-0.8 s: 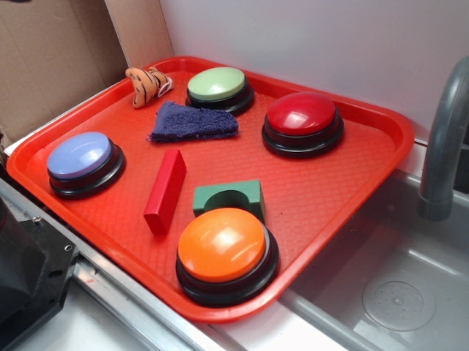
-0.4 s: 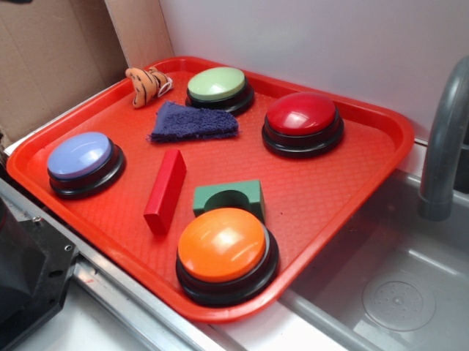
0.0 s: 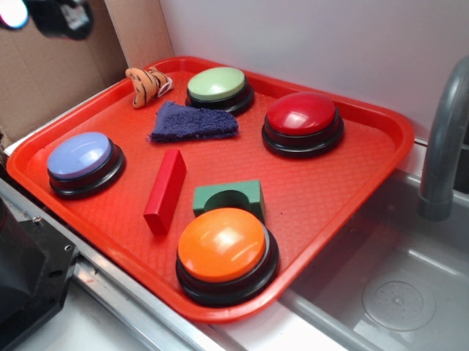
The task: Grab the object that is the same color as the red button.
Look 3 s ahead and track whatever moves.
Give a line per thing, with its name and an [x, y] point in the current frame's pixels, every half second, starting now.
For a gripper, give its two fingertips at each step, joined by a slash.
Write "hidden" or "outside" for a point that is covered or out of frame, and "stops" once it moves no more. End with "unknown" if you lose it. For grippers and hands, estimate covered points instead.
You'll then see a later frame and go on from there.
red rectangular block: [166, 192] [166, 192] [166, 192] [166, 192] [166, 192] [151, 127] [142, 88]
robot's right gripper: [22, 32]/[74, 37] [82, 100]/[142, 86] [128, 160]/[187, 142] [154, 194]/[209, 174] [165, 197]/[201, 184] [162, 137]/[192, 134] [148, 56]/[174, 60]

